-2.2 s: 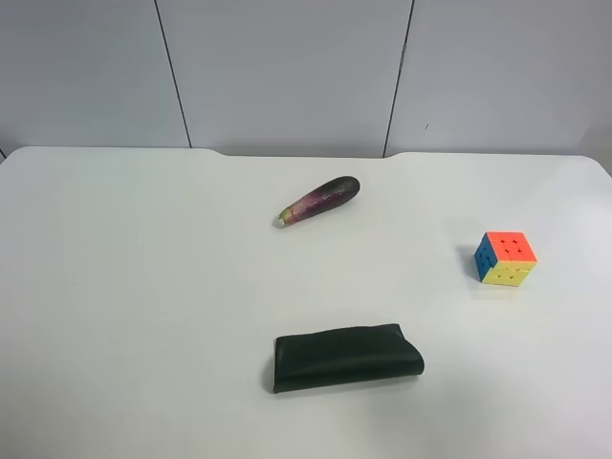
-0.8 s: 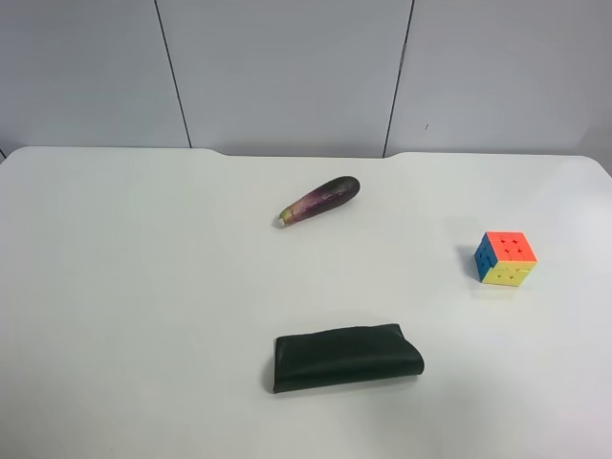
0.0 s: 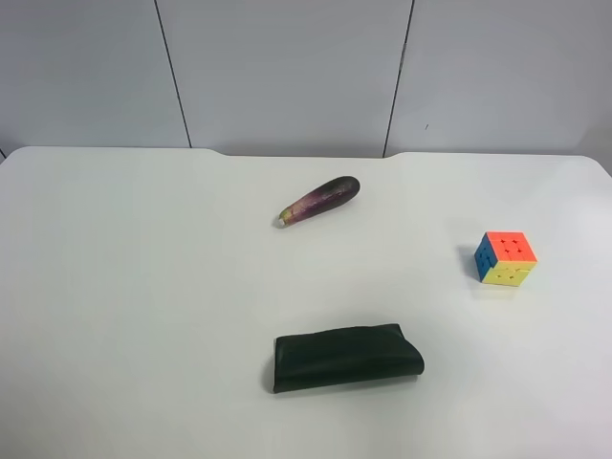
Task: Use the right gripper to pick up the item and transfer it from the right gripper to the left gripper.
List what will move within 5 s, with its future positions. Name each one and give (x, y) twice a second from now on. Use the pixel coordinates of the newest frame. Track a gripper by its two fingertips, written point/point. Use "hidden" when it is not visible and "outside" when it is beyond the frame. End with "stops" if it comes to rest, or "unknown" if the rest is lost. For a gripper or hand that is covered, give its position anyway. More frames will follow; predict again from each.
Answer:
multicolored puzzle cube: (505, 258) (505, 258) (505, 258) (505, 258) (505, 258) (505, 258) (504, 258) (506, 238) (500, 197) (438, 192) (357, 208)
right gripper: outside outside (488, 233)/(574, 228) (482, 245)/(559, 245) (472, 255)/(544, 254) (472, 263)/(534, 261) (480, 263)/(528, 259) (482, 240)/(531, 236) (474, 198)/(528, 193) (414, 199)/(463, 182) (337, 221)/(374, 191)

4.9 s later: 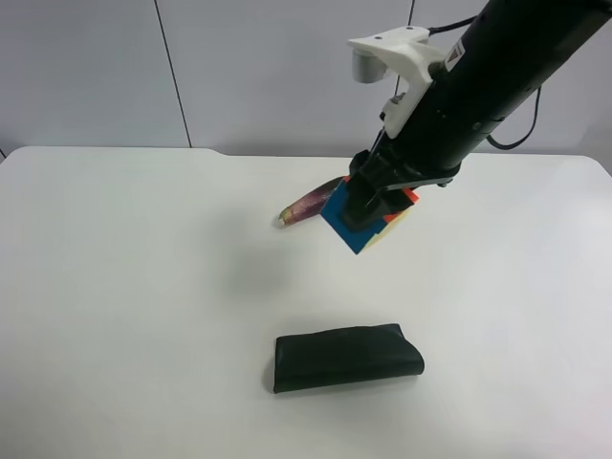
multicolored puzzle cube: (369, 210) (294, 198) (251, 203) (222, 211) (193, 220) (183, 212) (179, 208) (169, 208) (173, 209) stops
left gripper: outside outside (62, 196)/(0, 273) (108, 185)/(49, 261) (153, 175)/(97, 249) (172, 178)/(113, 250) (198, 184)/(141, 251) (198, 186)/(152, 256) (202, 196)/(151, 240) stops
right gripper: (348, 222)/(386, 193) (277, 218)/(309, 180) (237, 228)/(264, 182) (210, 239)/(236, 189) (183, 251)/(208, 196) (171, 243)/(199, 188) (164, 239)/(195, 184) (153, 238)/(186, 183) (159, 244)/(193, 178) (173, 263)/(211, 156) (326, 308)/(341, 177)

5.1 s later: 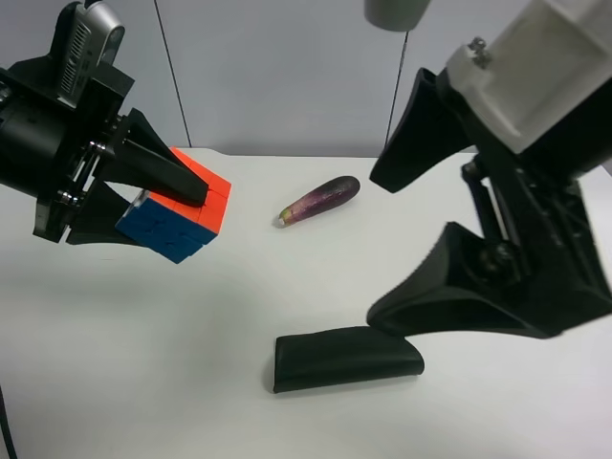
multicolored puzzle cube: (174, 205) (173, 208) (173, 208) (173, 208) (173, 208) (173, 208) (175, 202) (124, 228) (91, 251) (108, 263) (123, 273)
left gripper: (206, 195)/(153, 237) (205, 200)/(151, 241) (205, 200)/(151, 241) (205, 200)/(151, 241) (205, 200)/(151, 241) (205, 201)/(151, 241) (205, 198)/(155, 233) (151, 232)/(105, 238) (117, 259)/(70, 245) (135, 266)/(74, 251) (146, 266)/(74, 250)
right gripper: (371, 320)/(379, 185) (513, 360)/(499, 189) outside outside outside outside outside outside outside outside outside

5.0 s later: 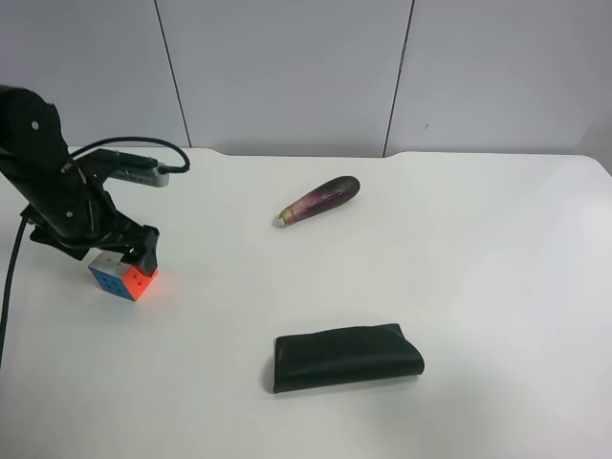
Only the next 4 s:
left gripper: (151, 272)/(78, 256) (91, 207)/(25, 180) outside outside outside outside outside outside outside

